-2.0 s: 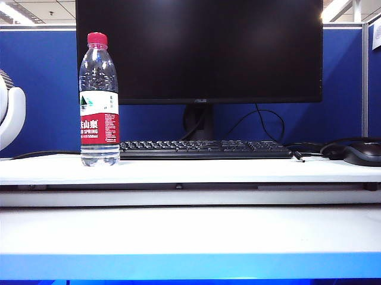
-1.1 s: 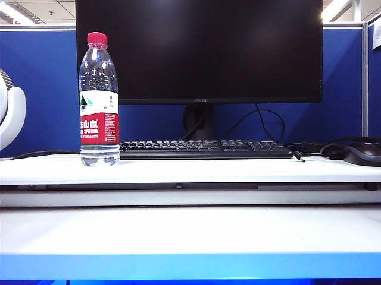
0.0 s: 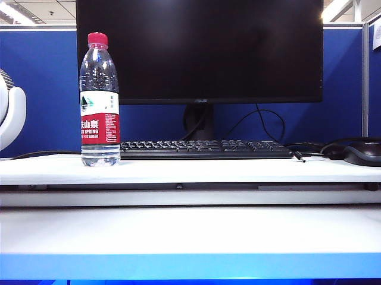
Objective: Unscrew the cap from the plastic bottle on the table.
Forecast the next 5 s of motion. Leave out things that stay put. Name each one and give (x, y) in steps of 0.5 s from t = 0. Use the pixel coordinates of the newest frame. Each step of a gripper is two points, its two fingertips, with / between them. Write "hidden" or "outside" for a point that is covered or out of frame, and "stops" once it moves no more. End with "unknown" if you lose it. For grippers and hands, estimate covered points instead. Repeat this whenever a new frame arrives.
clear plastic water bottle: (99, 103) (99, 103) (99, 103) (99, 103) (102, 103) (110, 103) (112, 103) (126, 101) (162, 98) (184, 97) (187, 97)
red bottle cap: (97, 39) (97, 39) (97, 39) (97, 39) (100, 38) (108, 38) (111, 38) (124, 33) (158, 26) (179, 22) (183, 23)
robot's left gripper: outside (64, 83)/(65, 82) (55, 80)/(68, 78) (63, 74)/(78, 69) (77, 80)/(94, 77) (93, 107)/(111, 104) (107, 115)/(124, 108) (131, 122)/(139, 117) (172, 119)/(176, 117) (193, 120)/(198, 118) (194, 119)/(200, 117)
robot's right gripper: outside outside outside outside outside outside outside outside outside outside/(235, 15) outside/(214, 19)

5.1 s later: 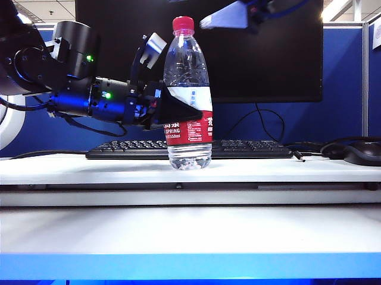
clear plastic water bottle: (187, 97) (198, 96) (198, 96) (199, 96) (203, 95) (211, 94) (206, 95) (200, 97) stops
red bottle cap: (183, 23) (193, 20) (193, 20) (195, 20) (202, 19) (219, 16) (212, 18) (204, 22) stops
robot's left gripper: (195, 119)/(201, 116) (206, 118)/(213, 115) (206, 118)/(213, 115) (207, 118)/(213, 115) (208, 117)/(215, 115) (212, 116)/(218, 113) (212, 116)/(218, 113) (206, 118)/(212, 116) stops
robot's right gripper: outside/(203, 22) outside/(199, 22) (178, 12)/(195, 24) (181, 14)/(195, 23) (190, 10)/(200, 21) (217, 7)/(222, 19) outside/(218, 15) outside/(218, 13) outside/(223, 15) (173, 8)/(224, 21) (181, 12)/(217, 21)

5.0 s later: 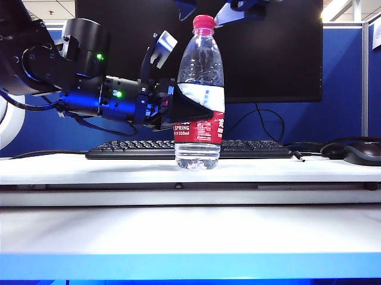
red bottle cap: (204, 22) (204, 21) (204, 21) (203, 22) (206, 22) (210, 22) (215, 23) (211, 24) (207, 25) (205, 25) (203, 25)
robot's right gripper: (180, 10)/(217, 19) (190, 13)/(215, 19) (190, 17)/(213, 23) (192, 19)/(210, 23) (197, 19)/(213, 24) (207, 20)/(219, 27) (212, 15)/(225, 25) outside/(232, 17) outside/(226, 20) outside/(225, 27) (175, 1)/(222, 29)

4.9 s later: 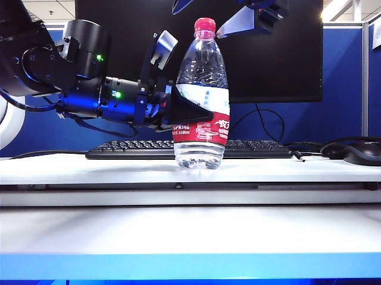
red bottle cap: (205, 25) (195, 26) (195, 26) (195, 26) (195, 27) (192, 29) (195, 27) (195, 27) (195, 26) stops
robot's right gripper: (174, 2)/(221, 29) (176, 2)/(222, 29) (174, 15)/(216, 36) (183, 22)/(204, 33) (186, 20)/(203, 29) (184, 22)/(191, 26) (188, 11)/(215, 25) (183, 9)/(215, 26) (181, 15)/(206, 29) (187, 18)/(202, 27) (195, 18)/(206, 27)

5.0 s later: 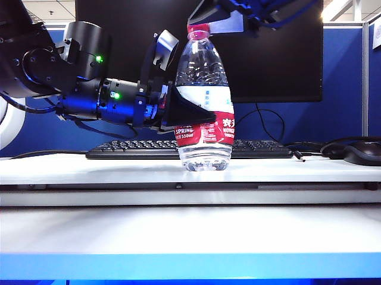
red bottle cap: (198, 26) (208, 23) (205, 23) (202, 25) (201, 25) (201, 25) (202, 24) (201, 25) (199, 28) (205, 25) (207, 23)
robot's right gripper: (195, 18)/(207, 27) (215, 16)/(223, 24) (218, 9)/(235, 29) outside/(214, 28) (173, 3)/(220, 21) (180, 23)/(221, 36) (190, 23)/(219, 32) (189, 27)/(207, 32) (186, 29)/(203, 35) (197, 24)/(210, 33) (206, 16)/(215, 28)

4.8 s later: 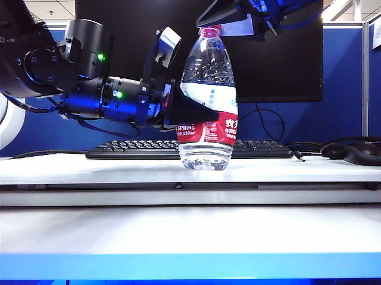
clear plastic water bottle: (208, 97) (204, 97) (203, 97) (204, 97) (203, 97) (203, 97) (204, 97) (204, 97) (202, 97) (198, 98) (195, 99)
robot's left gripper: (215, 114)/(216, 113) (214, 114)/(216, 114) (213, 115)/(214, 114) (213, 115)/(214, 114) (213, 115)/(214, 114) (213, 115)/(214, 114) (212, 115)/(214, 114) (213, 114)/(215, 114) (212, 116)/(213, 115) (209, 117)/(210, 116) (202, 118)/(204, 118)
robot's right gripper: (203, 20)/(213, 30) (205, 13)/(218, 32) (173, 14)/(209, 46) (174, 25)/(219, 44) (182, 20)/(212, 33) (188, 21)/(207, 29) (192, 20)/(209, 27) (199, 15)/(215, 21) outside outside (250, 7)/(253, 8)

